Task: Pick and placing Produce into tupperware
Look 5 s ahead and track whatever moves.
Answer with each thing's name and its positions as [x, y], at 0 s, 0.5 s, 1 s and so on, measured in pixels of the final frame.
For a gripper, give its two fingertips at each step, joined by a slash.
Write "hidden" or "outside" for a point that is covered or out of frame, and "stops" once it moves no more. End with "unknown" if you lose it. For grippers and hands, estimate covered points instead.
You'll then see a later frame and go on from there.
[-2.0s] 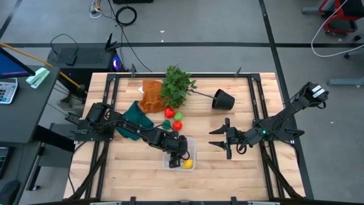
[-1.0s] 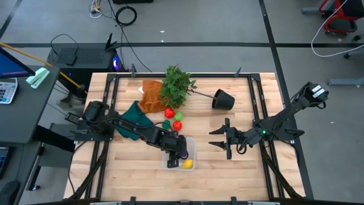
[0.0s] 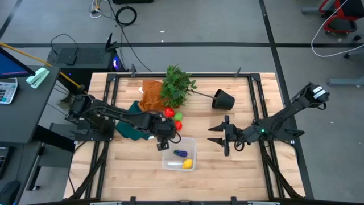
robot's left gripper: [167, 130]/[167, 134] [157, 119]/[158, 123] [164, 118]/[166, 122] [164, 117]/[166, 123] [164, 116]/[166, 123] [165, 115]/[167, 123] [164, 120]/[168, 127] [167, 120]/[170, 128] stops
robot's right gripper: [208, 137]/[208, 131] [206, 134]/[207, 127] [205, 132]/[206, 125] [205, 130]/[206, 123] stops

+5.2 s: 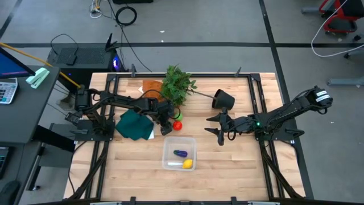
green toy pepper: hidden hidden [171, 123] [176, 127] [177, 144] [177, 151] [176, 151] hidden hidden [173, 147] [173, 147]
robot's left gripper: [168, 123]/[170, 128] [168, 123]/[170, 128] [171, 122]/[172, 127] [177, 124]/[177, 129] [179, 140]/[179, 145] [180, 148]/[180, 154] [174, 151]/[175, 156] [177, 151]/[178, 157] [178, 147]/[178, 156] [172, 128]/[173, 135] [169, 113]/[171, 120]
robot's right gripper: [205, 128]/[206, 120] [205, 128]/[206, 121] [205, 128]/[206, 121] [205, 128]/[206, 121] [205, 130]/[206, 123] [208, 144]/[207, 136] [208, 145]/[207, 137] [208, 145]/[207, 137] [208, 145]/[207, 137] [208, 142]/[207, 135] [207, 142]/[207, 134]

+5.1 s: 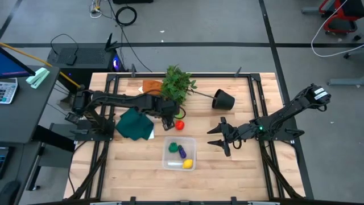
robot's left gripper: [167, 110]/[170, 117] [164, 114]/[168, 120] [164, 112]/[170, 119] [164, 109]/[174, 117] [163, 108]/[174, 115] [165, 109]/[176, 115] [165, 108]/[176, 114] [166, 109]/[177, 115] [167, 110]/[176, 114] [169, 111]/[177, 116] [171, 112]/[179, 118]

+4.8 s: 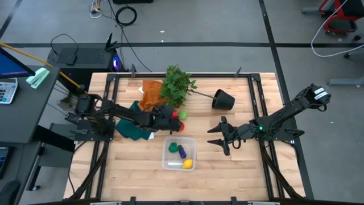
red toy pepper: [173, 115] [174, 121] [176, 130] [179, 139] [181, 141] [184, 143] [186, 145] [189, 149] stops
robot's left gripper: [170, 111]/[178, 116] [172, 116]/[180, 122] [176, 125]/[183, 133] [179, 135]/[184, 144] [180, 136]/[187, 144] [183, 138]/[189, 145] [184, 138]/[191, 146] [183, 132]/[191, 140] [171, 119]/[180, 127] [165, 115]/[174, 122] [173, 111]/[181, 118]
robot's right gripper: [207, 141]/[207, 133] [207, 132]/[208, 125] [207, 136]/[208, 128] [207, 137]/[208, 129] [207, 137]/[207, 130] [207, 139]/[207, 131] [207, 139]/[207, 132] [207, 139]/[207, 131] [207, 138]/[207, 130] [204, 130]/[205, 122] [202, 123]/[204, 116]

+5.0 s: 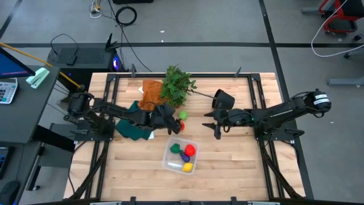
red toy tomato: [180, 126] [180, 126] [180, 126] hidden hidden hidden hidden hidden hidden [187, 129] [188, 136]
robot's left gripper: [173, 111]/[181, 118] [173, 113]/[183, 120] [173, 119]/[183, 125] [174, 122]/[185, 127] [175, 121]/[185, 126] [176, 120]/[186, 126] [177, 121]/[186, 127] [178, 122]/[186, 126] [184, 122]/[190, 127] [186, 125]/[191, 132] [186, 131]/[191, 138]
robot's right gripper: [202, 123]/[204, 116] [200, 122]/[201, 115] [199, 121]/[200, 114] [199, 121]/[200, 114] [199, 121]/[200, 114] [199, 121]/[200, 114] [199, 121]/[200, 114] [199, 121]/[200, 114] [199, 121]/[200, 114] [201, 124]/[201, 117] [204, 134]/[203, 126]

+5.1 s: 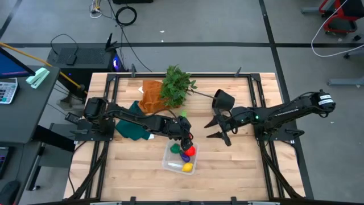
red toy tomato: [188, 137] [185, 143] [183, 150] [180, 155] [179, 156] [179, 157] [175, 158] [172, 160] stops
robot's left gripper: [186, 132]/[191, 140] [188, 135]/[193, 143] [185, 146]/[190, 154] [179, 153]/[185, 160] [177, 153]/[183, 161] [177, 153]/[182, 161] [177, 153]/[183, 162] [180, 148]/[186, 157] [165, 127]/[173, 136] [151, 117]/[158, 124] [154, 119]/[160, 126]
robot's right gripper: [206, 136]/[204, 129] [209, 142]/[206, 135] [210, 147]/[207, 139] [210, 146]/[207, 139] [209, 146]/[207, 139] [209, 146]/[206, 139] [209, 146]/[206, 139] [209, 146]/[206, 139] [207, 142]/[205, 134] [202, 130]/[202, 123] [200, 125]/[200, 118]

